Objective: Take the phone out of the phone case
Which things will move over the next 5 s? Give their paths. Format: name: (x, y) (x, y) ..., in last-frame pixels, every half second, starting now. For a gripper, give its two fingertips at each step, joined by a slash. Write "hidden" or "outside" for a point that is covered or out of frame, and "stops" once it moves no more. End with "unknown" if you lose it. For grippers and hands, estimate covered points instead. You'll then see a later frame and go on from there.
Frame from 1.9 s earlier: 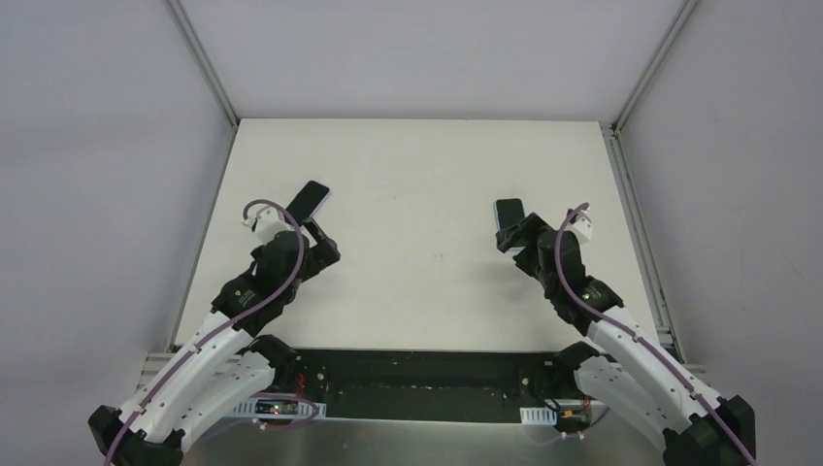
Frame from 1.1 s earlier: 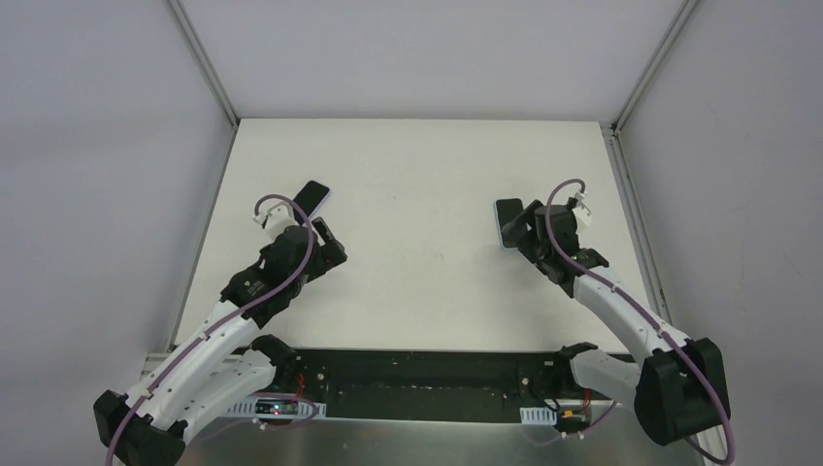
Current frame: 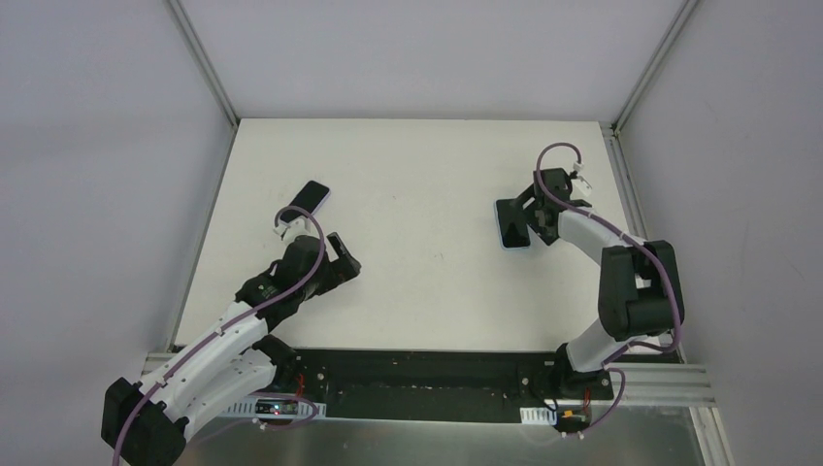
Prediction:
robot's right gripper: (519, 208)/(541, 231) (517, 214)/(531, 230) (515, 216)/(537, 240) (510, 220)/(531, 243) (494, 232)/(520, 250) (501, 230)/(531, 247) (508, 209)/(535, 230) (503, 214)/(527, 234) (498, 219)/(523, 236) (488, 226)/(519, 241) (489, 230)/(522, 241)

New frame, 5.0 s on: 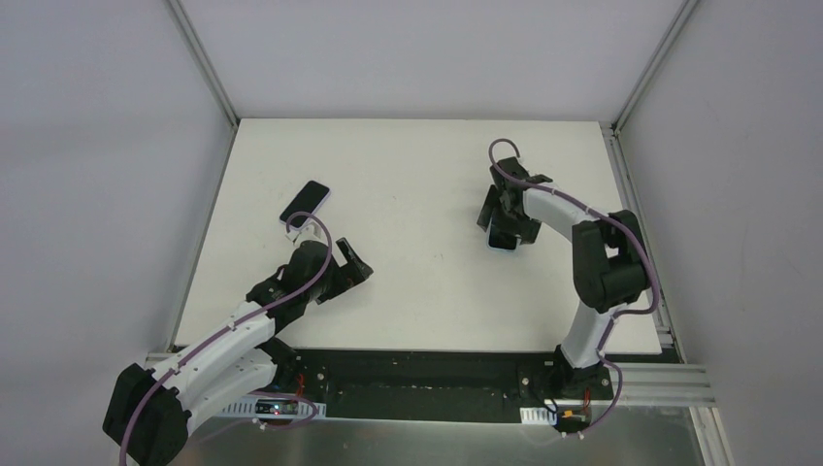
phone in light blue case: (505, 225) (505, 225) (505, 225) (501, 235) (492, 255) (476, 284) (470, 291) stops
robot's right gripper: (489, 229)/(521, 240) (488, 227)/(521, 237) (490, 230)/(520, 239) (490, 232)/(517, 240) (476, 262)/(504, 267) (459, 297)/(489, 297) (454, 291)/(492, 292) (452, 292)/(489, 291) stops

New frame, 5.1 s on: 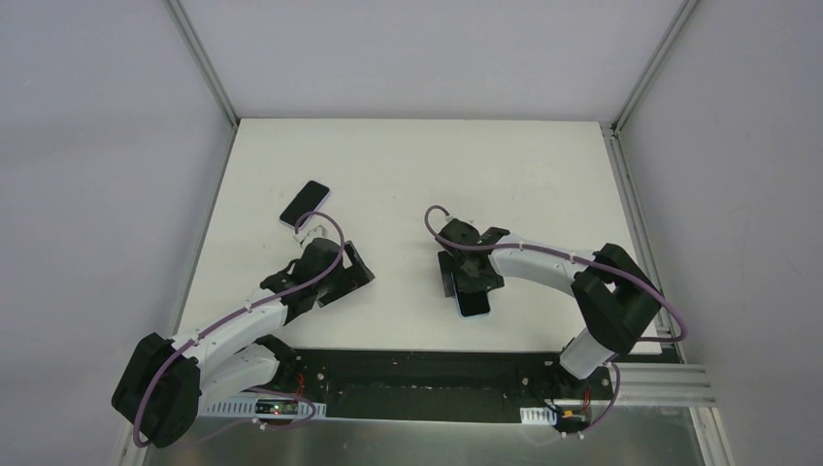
robot's left gripper: (345, 289)/(373, 274) (346, 289)/(374, 274) (348, 287)/(376, 272) (356, 278)/(384, 263) (403, 267)/(428, 259) (426, 264)/(450, 260) (441, 266)/(459, 264) (456, 265)/(461, 265) (462, 263)/(464, 263) stops

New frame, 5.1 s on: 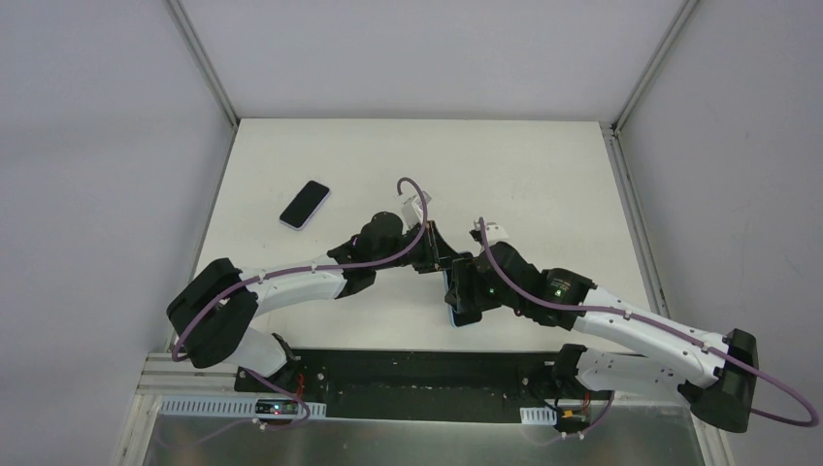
phone in light blue case: (462, 288) (445, 273) (427, 260) (416, 257) (419, 261) (421, 264) (427, 268) (431, 265) stops
robot's left gripper: (465, 262)/(467, 262) (456, 261)/(457, 261) (417, 226)/(418, 225) (406, 226)/(407, 227) (411, 228)/(411, 228) (411, 226)/(412, 226) (416, 231)/(418, 231) (417, 239)/(419, 238) (421, 239)/(421, 238) stops
robot's right gripper: (449, 296)/(477, 290) (440, 300)/(474, 293) (453, 269)/(477, 274) (438, 254)/(443, 260) (427, 256)/(427, 261) (426, 260)/(426, 260) (434, 266)/(435, 266) (439, 262)/(439, 262) stops

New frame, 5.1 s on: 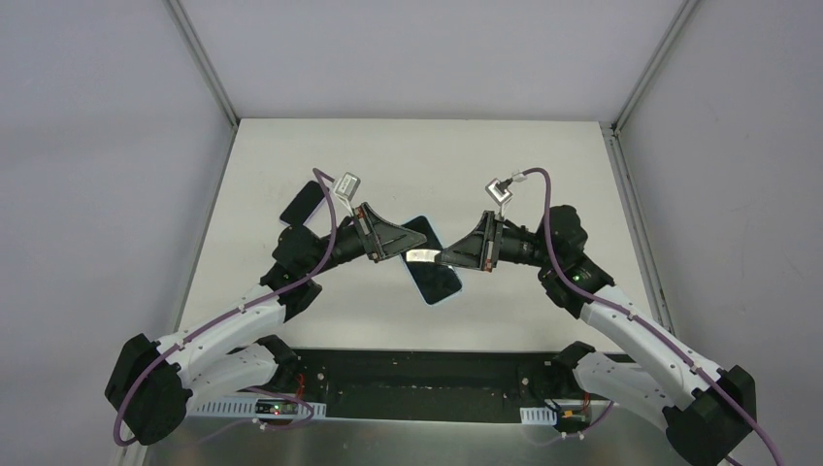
phone in light blue case: (430, 260) (430, 259) (428, 252) (415, 217) (413, 207) (415, 207) (416, 208) (421, 209) (427, 211) stops
robot's left gripper: (425, 236)/(425, 236) (425, 235)/(425, 235) (425, 232)/(425, 232) (399, 193)/(399, 193) (397, 187)/(397, 186) (401, 188)/(401, 187) (401, 188)/(401, 187) (401, 188)/(401, 187) (413, 192)/(412, 190) stops
robot's right gripper: (436, 257)/(436, 257) (436, 257)/(436, 257) (439, 249)/(443, 252) (452, 249)/(453, 252) (441, 238)/(439, 242) (432, 239)/(431, 241) (429, 242)/(428, 243) (427, 244)/(427, 244) (436, 250)/(436, 249) stops

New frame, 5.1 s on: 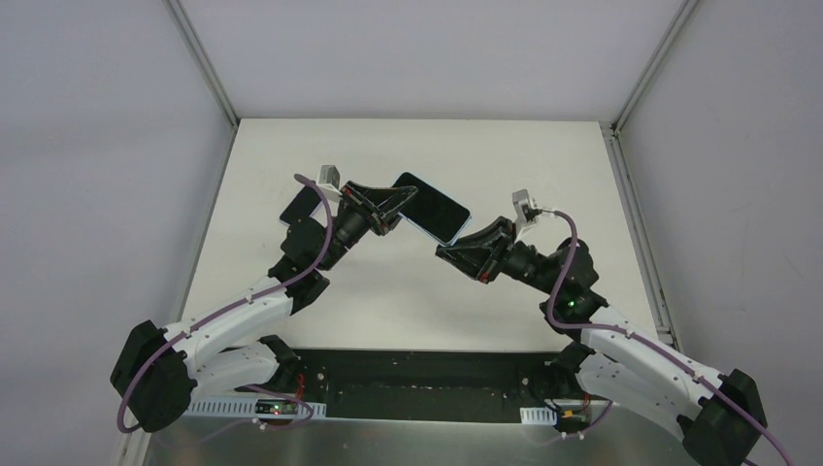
phone in light blue case: (431, 207) (424, 210) (413, 214) (411, 224) (408, 235) (406, 245) (406, 246) (406, 247) (404, 246) stops
robot's left gripper: (417, 191)/(417, 189) (409, 189)/(409, 188) (398, 192)/(398, 191) (402, 199)/(402, 198) (393, 211)/(393, 210) (394, 221)/(394, 221) stops
robot's right gripper: (438, 247)/(438, 245) (442, 263)/(448, 239) (470, 241)/(481, 237) (475, 235)/(483, 243) (455, 242)/(462, 247) (452, 248)/(457, 252) (450, 254)/(452, 256) (444, 258)/(446, 259) (448, 262)/(449, 262) (443, 263)/(445, 264) (440, 261)/(442, 262)

